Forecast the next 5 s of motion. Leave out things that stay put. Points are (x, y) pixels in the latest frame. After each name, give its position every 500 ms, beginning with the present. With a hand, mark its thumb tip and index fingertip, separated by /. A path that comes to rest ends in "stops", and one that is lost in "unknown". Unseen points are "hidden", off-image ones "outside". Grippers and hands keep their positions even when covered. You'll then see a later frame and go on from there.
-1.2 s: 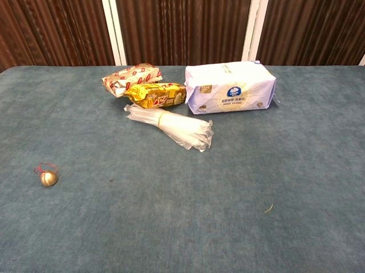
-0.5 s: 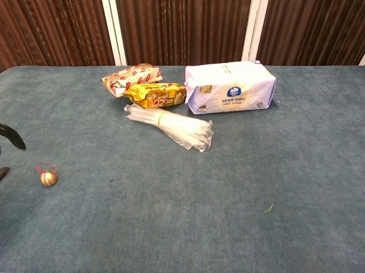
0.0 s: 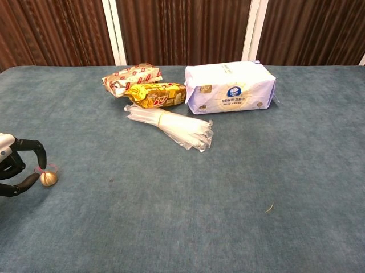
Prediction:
small gold bell with red string: (48, 177) (48, 177) (49, 177) (49, 178) (50, 178) (50, 179) (50, 178) (46, 169) (47, 163) (47, 164) (48, 168)
left robot hand: (38, 175)/(43, 168) (40, 176)/(45, 169) (43, 175)/(47, 169) (45, 175)/(47, 171) (46, 176)/(47, 172) (46, 176)/(48, 172) (46, 175)/(48, 171) (42, 166)/(43, 162) (41, 160)/(42, 156) (42, 161)/(43, 157) (44, 165)/(44, 160)

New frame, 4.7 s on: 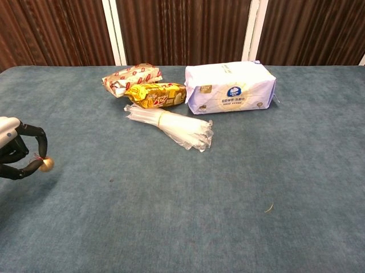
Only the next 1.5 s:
small gold bell with red string: (46, 164) (49, 171) (50, 177) (50, 177)
left robot hand: (42, 161)/(43, 157) (45, 167)/(48, 161) (39, 168)/(53, 149) (11, 154)/(34, 118)

